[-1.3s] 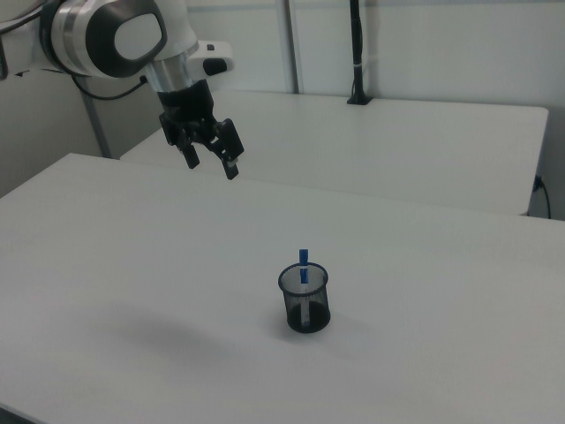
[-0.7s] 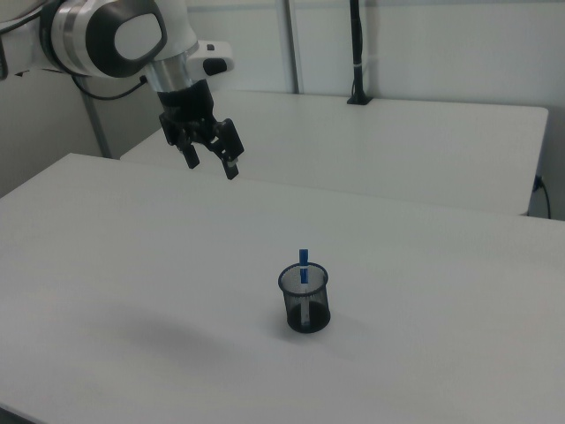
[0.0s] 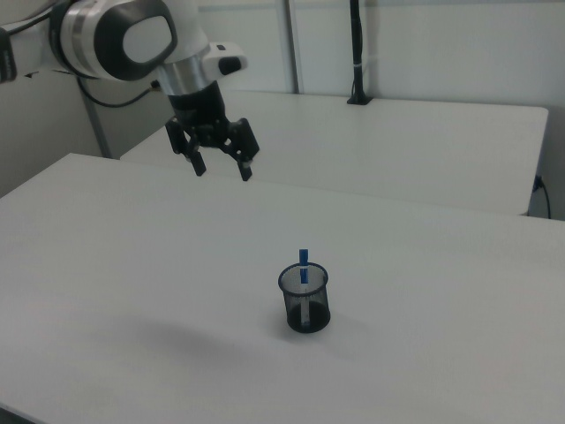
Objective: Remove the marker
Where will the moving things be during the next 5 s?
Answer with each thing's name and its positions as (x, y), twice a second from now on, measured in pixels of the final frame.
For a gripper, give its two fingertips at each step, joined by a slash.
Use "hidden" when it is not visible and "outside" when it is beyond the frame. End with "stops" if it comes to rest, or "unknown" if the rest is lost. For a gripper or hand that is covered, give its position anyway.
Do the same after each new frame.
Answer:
blue and white marker: (305, 288) (305, 288) (305, 288) (289, 280) (261, 267) (234, 253) (224, 268) (221, 285) (218, 287) (216, 289) (214, 289)
black mesh pen holder: (305, 298) (305, 298) (305, 298) (302, 298) (297, 298) (291, 298) stops
gripper: (247, 177)/(205, 174) (305, 222)/(261, 224) (321, 254)/(284, 251) (310, 256)/(303, 255) (304, 200)/(297, 198) (249, 202)/(243, 199) (242, 249)/(236, 246) (248, 267)/(237, 261) (256, 239)/(226, 224) (223, 174)/(190, 158) (213, 169)/(179, 153)

